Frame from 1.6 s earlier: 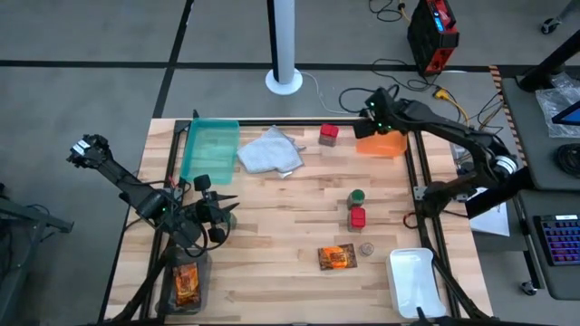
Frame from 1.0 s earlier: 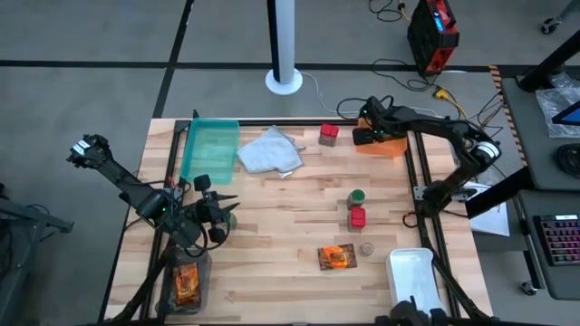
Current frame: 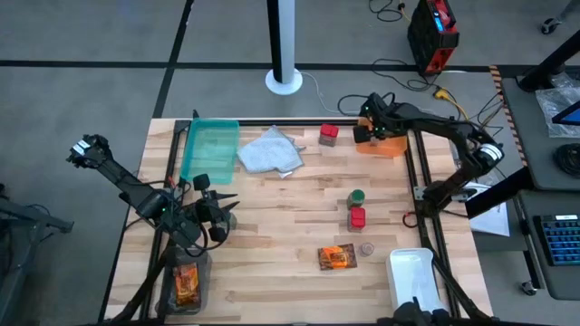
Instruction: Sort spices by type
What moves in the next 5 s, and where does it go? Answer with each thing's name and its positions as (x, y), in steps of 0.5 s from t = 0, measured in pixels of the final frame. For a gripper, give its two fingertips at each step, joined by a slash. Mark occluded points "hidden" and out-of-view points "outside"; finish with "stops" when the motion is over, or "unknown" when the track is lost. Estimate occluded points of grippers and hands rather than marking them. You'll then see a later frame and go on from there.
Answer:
green-capped spice bottle: (227, 219) (227, 219) (227, 219) (227, 219) (227, 219) (228, 219) (231, 219) (233, 218) (237, 215) (235, 199) hidden
robot's left gripper: (238, 196)/(239, 201) (241, 219)/(241, 224) (207, 222)/(207, 227) (215, 215)/(215, 227) (219, 209)/(219, 228) (225, 206)/(225, 224) (230, 213)/(230, 228) (234, 214)/(234, 226) (242, 208)/(241, 221) (240, 199)/(240, 212) (220, 141)/(226, 152)
robot's right gripper: (367, 133)/(380, 131) (348, 139)/(358, 133) (331, 176)/(338, 167) (330, 181)/(336, 172) (329, 190)/(335, 181) (329, 190)/(335, 181) (330, 190)/(335, 181) (331, 191)/(336, 182) (332, 201)/(335, 193) (332, 207)/(333, 203) (330, 206)/(331, 204)

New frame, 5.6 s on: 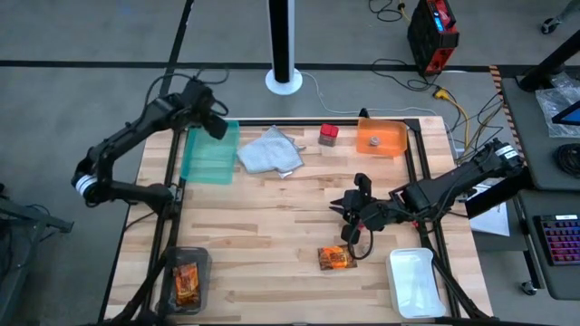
robot's left gripper: (206, 115)/(215, 121) (215, 118)/(224, 122) (215, 122)/(224, 125) (216, 123)/(226, 125) (217, 123)/(228, 126) (210, 115)/(222, 120) (211, 111)/(223, 118) (231, 153)/(237, 166) stops
robot's right gripper: (330, 207)/(331, 204) (330, 207)/(331, 204) (330, 208)/(331, 205) (331, 208)/(331, 205) (330, 209)/(332, 204) (330, 209)/(332, 204) (328, 203)/(330, 197) (322, 178)/(328, 172) (329, 219)/(336, 214) (350, 226)/(365, 219) (349, 222)/(369, 214)

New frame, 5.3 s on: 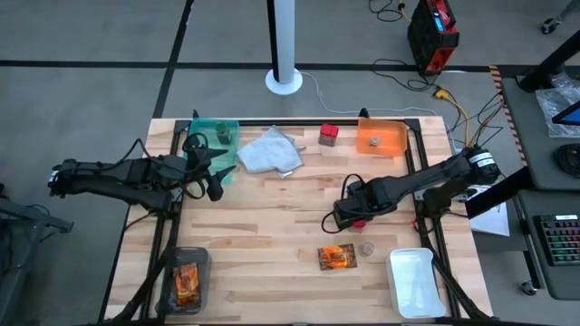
red-lidded spice jar: (356, 219) (356, 219) (365, 225) (387, 240) (410, 255) hidden hidden hidden hidden hidden (405, 273)
robot's right gripper: (348, 219)/(368, 213) (346, 222)/(364, 217) (350, 222)/(361, 219) (362, 229)/(373, 225) (408, 267)/(420, 264) (411, 272)/(423, 269) (404, 276)/(416, 273) (400, 277)/(413, 274) (398, 276)/(412, 273) (400, 275)/(417, 272) (404, 258)/(419, 255)

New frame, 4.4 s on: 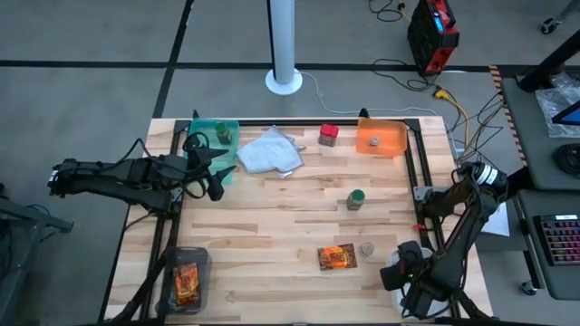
orange and brown spice packet: (337, 257) (337, 257) (337, 257) (337, 257) (337, 257) (337, 257) (337, 257) (337, 257) (341, 253) (338, 249) (331, 241)
robot's left gripper: (230, 151)/(236, 165) (230, 152)/(236, 165) (241, 171)/(245, 185) (252, 191)/(254, 206) (275, 214)/(276, 229) (294, 234)/(296, 250) (315, 240)/(318, 255) (326, 246)/(329, 262) (328, 246)/(331, 264) (328, 250)/(329, 254) (322, 247)/(322, 248)
robot's right gripper: (399, 276)/(415, 272) (407, 264)/(423, 261) (379, 239)/(391, 232) (352, 222)/(361, 209) (353, 228)/(362, 216) (354, 246)/(362, 232) (355, 262)/(360, 250) stops

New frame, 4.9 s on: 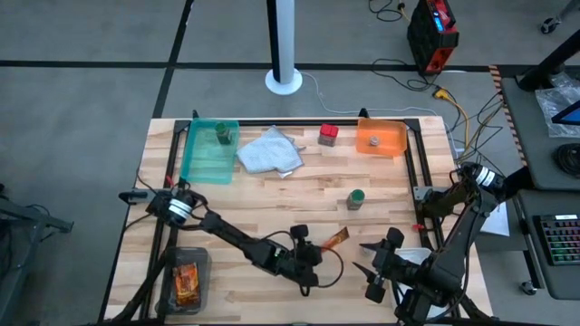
orange and brown spice packet: (333, 241) (326, 243) (320, 245) (314, 246) (312, 245) (310, 244) (326, 247) (328, 250) (327, 250) (326, 251) (321, 251)
robot's left gripper: (323, 247)/(324, 248) (312, 242)/(312, 243) (304, 249)/(304, 250) (311, 253)/(311, 254) (311, 254)/(311, 255) (309, 247)/(311, 252) (304, 257)/(306, 270) (309, 249)/(312, 263) (326, 241)/(327, 257) (323, 249)/(323, 249) (316, 257)/(316, 257)
robot's right gripper: (355, 262)/(361, 247) (355, 259)/(363, 241) (341, 257)/(351, 238) (321, 267)/(328, 246) (312, 262)/(317, 244) (310, 246)/(311, 245) (327, 249)/(327, 248) (327, 252)/(327, 250) (327, 252)/(327, 250) (327, 257)/(328, 253) (328, 265)/(330, 249)

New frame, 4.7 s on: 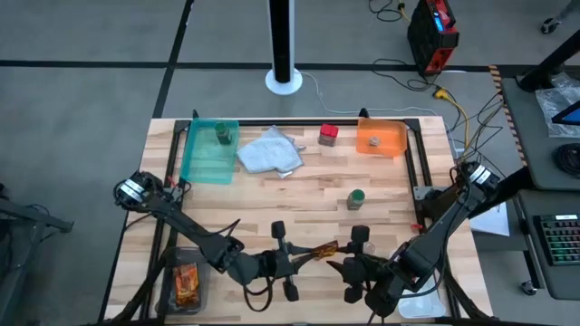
orange and brown spice packet: (323, 251) (319, 250) (316, 250) (315, 257) (307, 253) (257, 267) (233, 268) (207, 268) (199, 270) (197, 271) (195, 273)
robot's left gripper: (320, 250)/(320, 250) (317, 260)/(317, 260) (310, 252)/(310, 252) (310, 261)/(310, 261) (309, 264)/(309, 264) (242, 268)/(242, 268) (252, 275)/(252, 276) (207, 261)/(207, 261) (197, 271)/(197, 271) (195, 274)/(195, 274) (188, 269)/(189, 270)
robot's right gripper: (328, 261)/(329, 250) (324, 274)/(325, 254) (333, 268)/(335, 250) (322, 272)/(322, 272) (319, 268)/(319, 268) (322, 260)/(322, 260) (318, 253)/(318, 253) (317, 249)/(317, 249) stops

